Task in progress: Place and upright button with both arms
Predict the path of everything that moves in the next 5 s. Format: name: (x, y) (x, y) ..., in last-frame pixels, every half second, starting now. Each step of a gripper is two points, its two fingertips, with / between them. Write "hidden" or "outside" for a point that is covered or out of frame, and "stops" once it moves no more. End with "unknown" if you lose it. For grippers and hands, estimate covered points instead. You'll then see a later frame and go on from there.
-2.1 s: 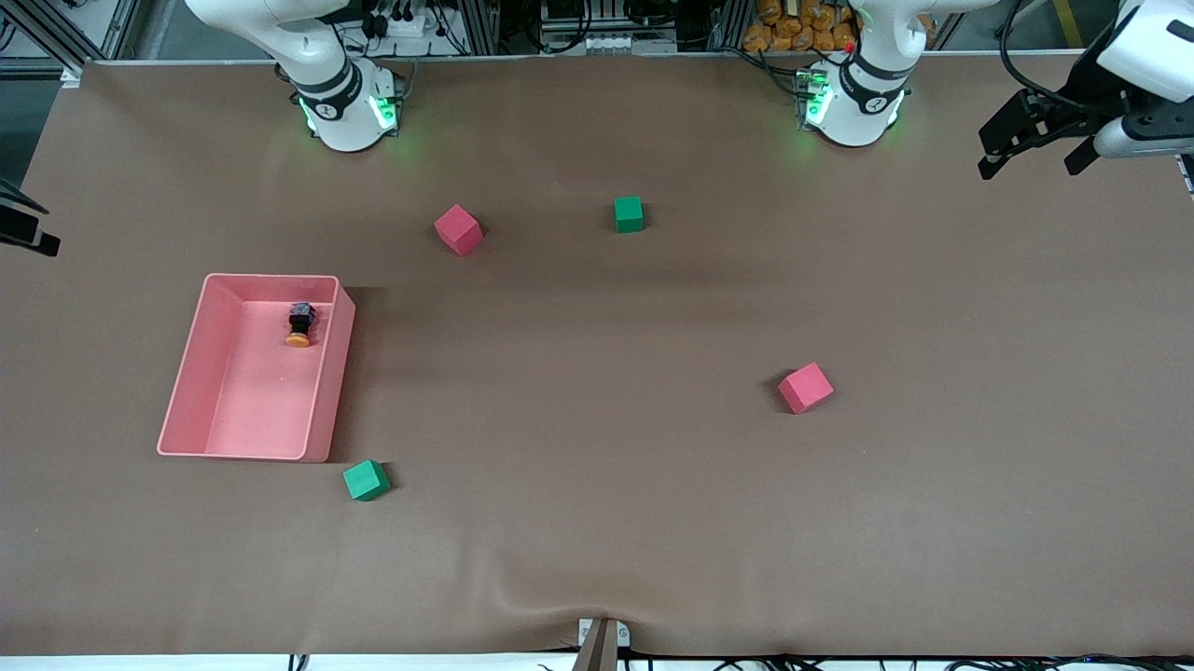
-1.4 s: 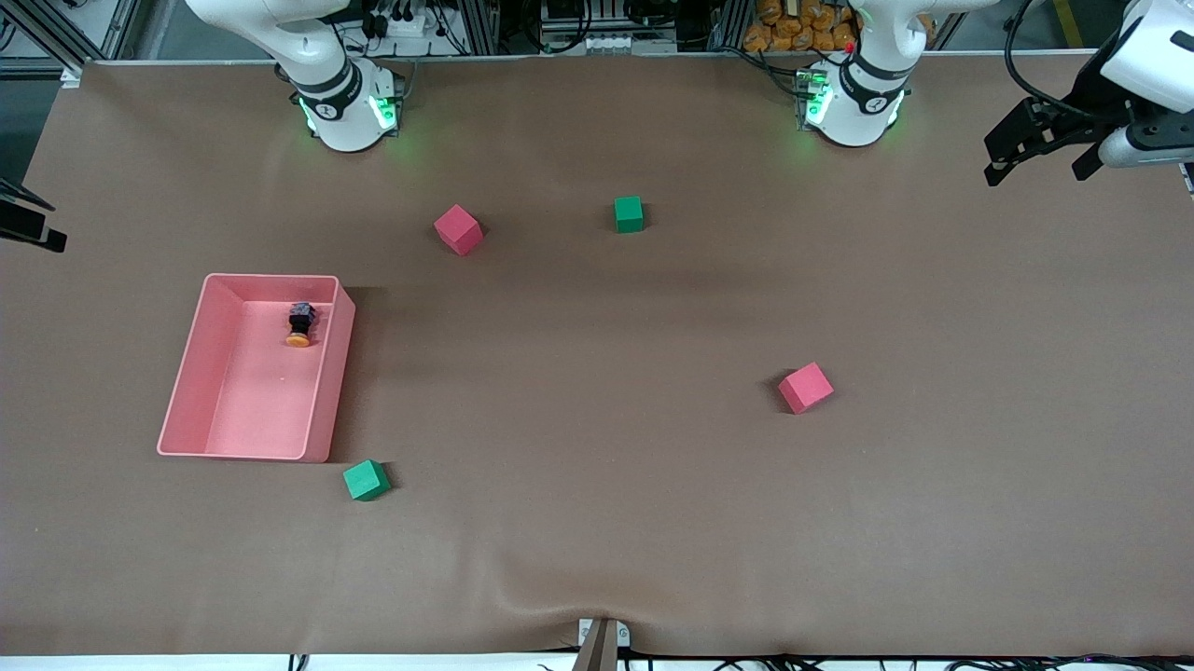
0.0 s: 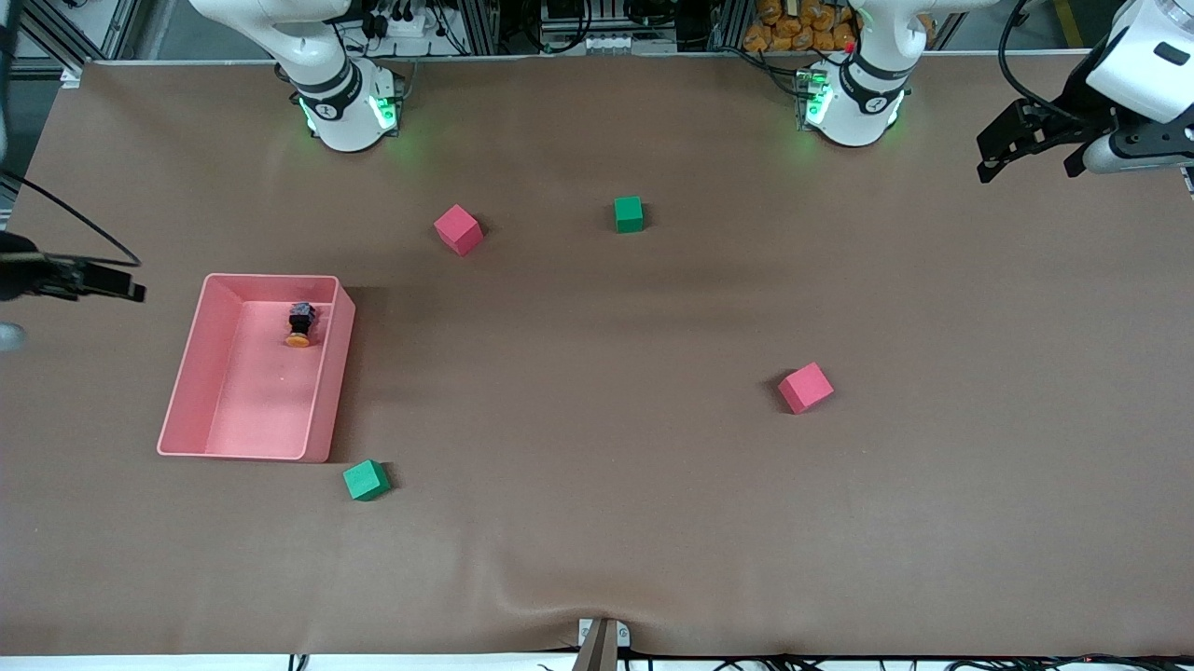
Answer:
black push button with orange cap: (300, 324) (300, 324) (300, 324) (300, 324) (300, 324) (296, 327) (291, 332) (281, 333) (245, 314) (285, 285) (354, 298)
robot's left gripper: (984, 177)/(1065, 170) (984, 177)/(1064, 170) (984, 177)/(1065, 170) (986, 177)/(1066, 170) (986, 177)/(1067, 170) (986, 177)/(1067, 170) (984, 176)/(1065, 169) (976, 175)/(1057, 170) (944, 182)/(1025, 181) (933, 172)/(1016, 172) (934, 172)/(1017, 172)
robot's right gripper: (80, 294)/(140, 295) (166, 336)/(218, 338) (226, 334)/(275, 334) (246, 333)/(292, 335) (269, 333)/(313, 338) (277, 320)/(321, 325) (295, 322)/(314, 325) (267, 340)/(288, 339) (236, 320)/(260, 317) (263, 292)/(289, 286) (371, 311)/(398, 305)

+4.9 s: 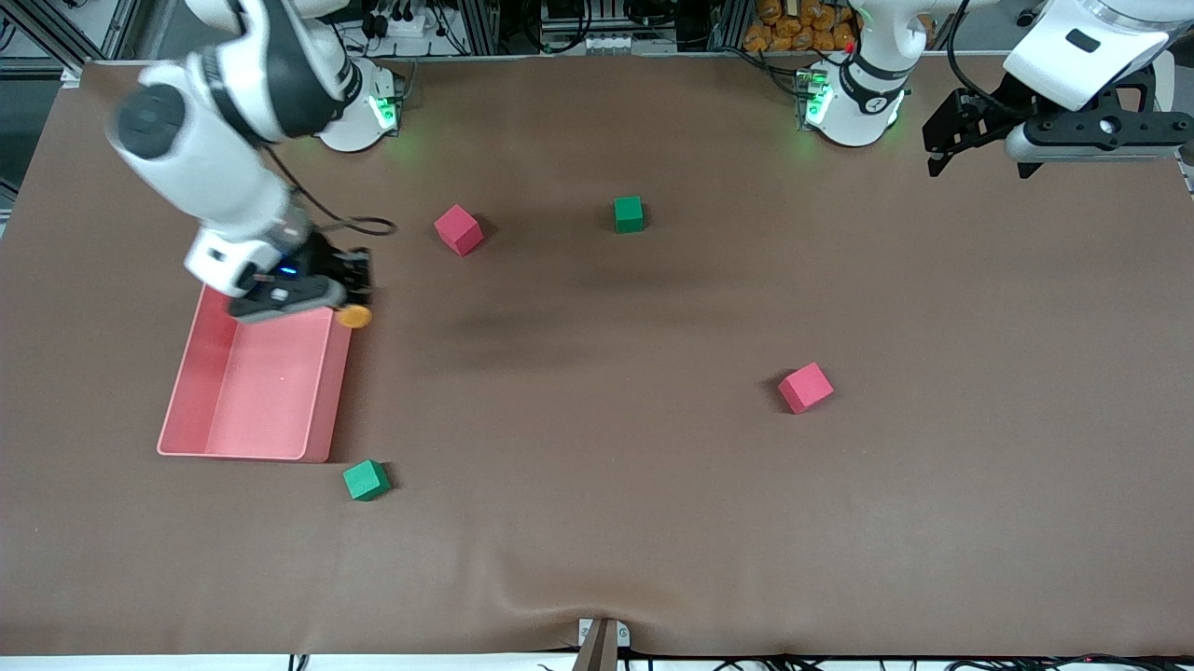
black push button with orange cap: (354, 298) hidden hidden hidden hidden (636, 334) (636, 334) (636, 334) (636, 334) hidden hidden
robot's left gripper: (934, 171)/(1017, 171) (933, 175)/(1016, 175) (923, 203)/(1003, 204) (926, 203)/(1006, 204) (892, 210)/(970, 214) (841, 237)/(912, 246) (784, 280)/(846, 292) (682, 286)/(739, 292) (645, 309)/(697, 315) (618, 303)/(667, 311) (612, 317)/(659, 323)
robot's right gripper: (333, 305)/(359, 298) (479, 335)/(504, 332) (584, 335)/(606, 336) (622, 330)/(644, 335) (604, 332)/(651, 344) (500, 364)/(557, 371) (355, 338)/(419, 333) (199, 306)/(267, 288) (142, 275)/(217, 257) (85, 249)/(162, 235) (35, 221)/(117, 207)

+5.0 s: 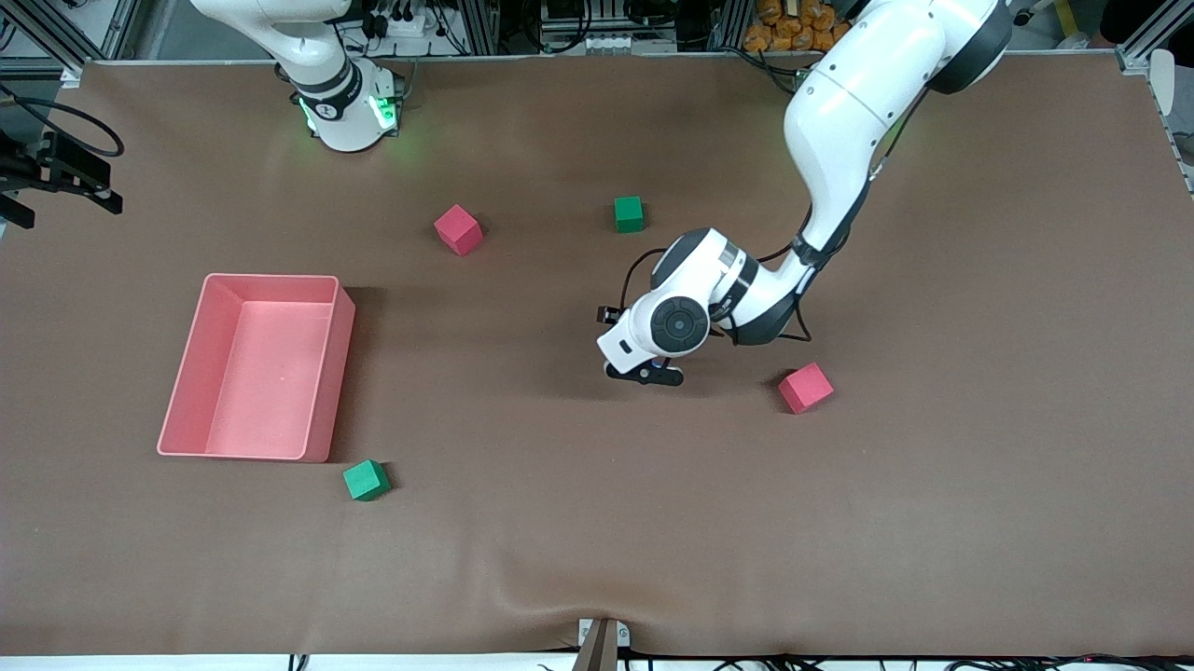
black push button with orange cap: hidden hidden hidden hidden hidden hidden (594, 339) (584, 335) (585, 327) (592, 316) (588, 308)
robot's left gripper: (612, 317)/(658, 323) (614, 323)/(651, 327) (618, 327)/(653, 328) (623, 327)/(646, 327) (614, 329)/(635, 326) (595, 336)/(616, 329) (574, 339)/(594, 330) (566, 344)/(586, 335) (579, 315)/(597, 305) (590, 320)/(609, 310) (580, 320)/(599, 312)
robot's right gripper: (36, 221)/(118, 207) (50, 223)/(129, 214) (55, 223)/(132, 220) (60, 223)/(137, 223) (65, 222)/(142, 221) (63, 222)/(140, 221) (66, 221)/(143, 220) (69, 216)/(146, 215) stops

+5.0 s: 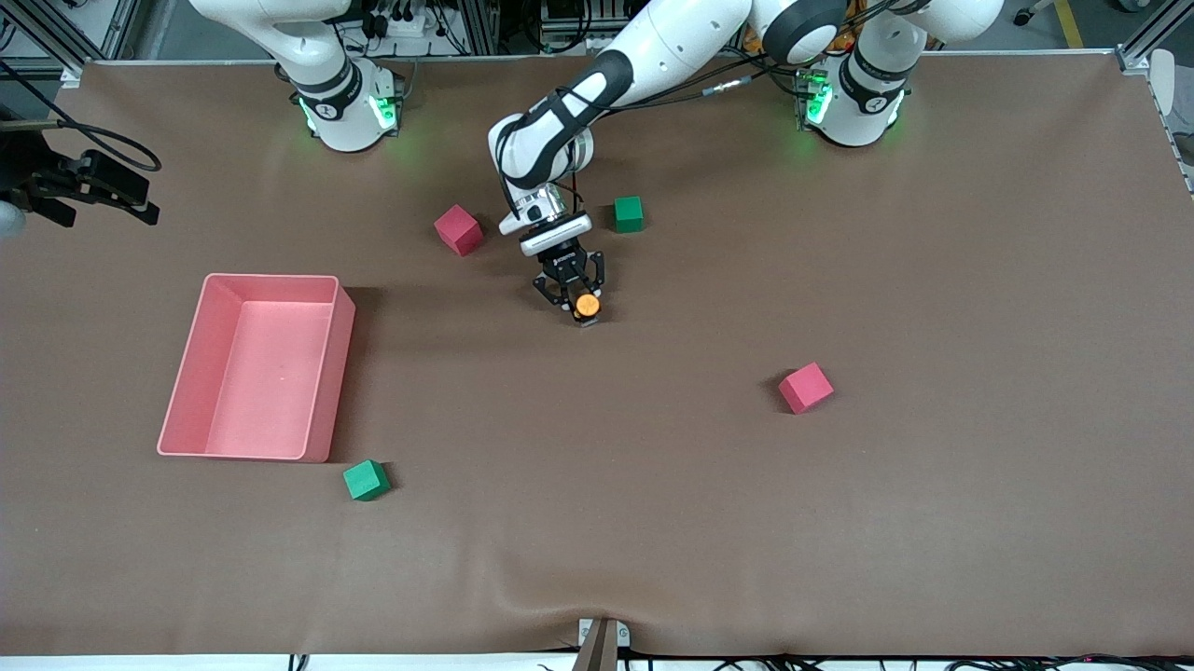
robot's left gripper: (579, 320)/(598, 312) (575, 326)/(594, 319) (560, 317)/(600, 302) (536, 267)/(576, 244) (541, 251)/(586, 220) (690, 329)/(735, 283) (843, 328)/(902, 288) (974, 295)/(1056, 278) (1017, 251)/(1100, 239) (1032, 212)/(1113, 202) (1036, 185)/(1114, 179)

